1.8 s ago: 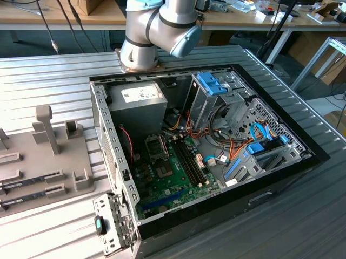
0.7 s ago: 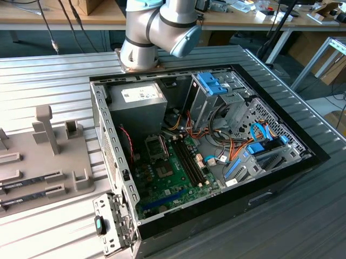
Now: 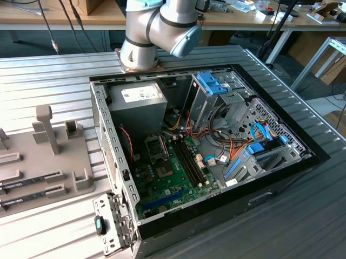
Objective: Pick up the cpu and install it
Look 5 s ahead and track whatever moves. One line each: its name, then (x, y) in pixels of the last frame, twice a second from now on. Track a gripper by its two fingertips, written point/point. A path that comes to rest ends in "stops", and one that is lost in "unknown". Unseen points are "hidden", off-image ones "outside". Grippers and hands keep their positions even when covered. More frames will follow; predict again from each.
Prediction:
gripper: outside outside outside outside outside outside (3, 66)/outside (8, 66)/outside (12, 66)/outside (15, 65)/outside (19, 65)/outside

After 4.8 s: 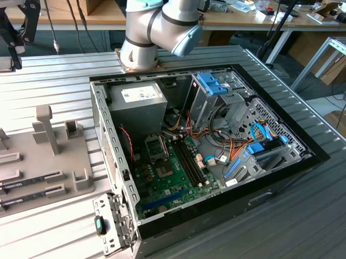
square silver CPU chip: (0, 64) (4, 64) (8, 64) (12, 64) (16, 64) (20, 64) (27, 63) (33, 63) (39, 63) (43, 63) (47, 63)
gripper: (17, 65)/outside (21, 65)/outside (25, 65)/outside (30, 64)/outside (33, 64)/(3, 65) (37, 64)/(7, 65) (43, 64)/(14, 65) (49, 63)/(21, 64) (54, 63)/(26, 64) (57, 63)/(30, 64) (61, 63)/(34, 64)

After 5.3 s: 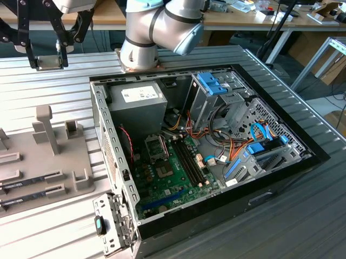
square silver CPU chip: (49, 63) (55, 63) (59, 62) (63, 62) (68, 62) (73, 62) (78, 62) (83, 62) (87, 62) (91, 61) (96, 61)
gripper: (63, 63)/(36, 64) (69, 63)/(42, 64) (73, 63)/(47, 64) (77, 63)/(52, 64) (82, 63)/(57, 64) (87, 63)/(62, 64) (91, 63)/(67, 63) (95, 63)/(71, 63) (98, 62)/(75, 63) (103, 62)/(79, 63) (106, 62)/(83, 63)

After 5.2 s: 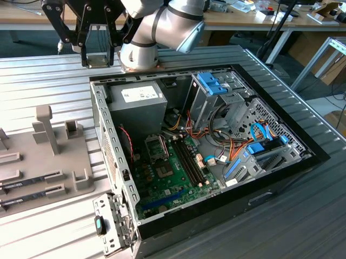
square silver CPU chip: (97, 61) (101, 61) (105, 61) (109, 61) (114, 60) (119, 60) (123, 60) (126, 60) (130, 60) (133, 60) (136, 60)
gripper: (108, 62)/(85, 63) (111, 62)/(89, 63) (115, 62)/(93, 62) (119, 62)/(97, 62) (124, 62)/(103, 62) (129, 61)/(108, 62) (132, 61)/(111, 62) (135, 61)/(115, 61) (138, 61)/(118, 61) (141, 61)/(122, 61) (145, 61)/(126, 61)

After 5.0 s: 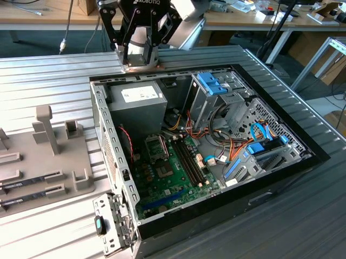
square silver CPU chip: (136, 60) (140, 60) (144, 60) (147, 60) (150, 59) (154, 59) (157, 59) (160, 59) (163, 59) (166, 59) (170, 59)
gripper: (145, 61)/(126, 61) (149, 61)/(130, 61) (152, 61)/(133, 61) (155, 61)/(136, 61) (158, 61)/(139, 61) (161, 60)/(143, 61) (164, 60)/(147, 60) (167, 60)/(149, 60) (170, 60)/(153, 60) (173, 60)/(156, 60) (176, 60)/(159, 60)

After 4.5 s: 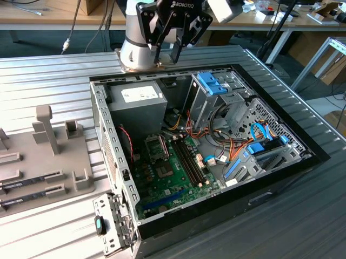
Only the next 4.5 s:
square silver CPU chip: (166, 59) (170, 59) (173, 59) (176, 59) (177, 61) (178, 63) (179, 66) (179, 68) (180, 71) (182, 74)
gripper: (173, 60)/(156, 60) (176, 60)/(159, 60) (181, 60)/(164, 60) (182, 61)/(166, 61) (183, 63)/(167, 63) (184, 65)/(168, 65) (185, 67)/(168, 67) (186, 69)/(169, 69) (187, 73)/(171, 73) (188, 75)/(172, 76)

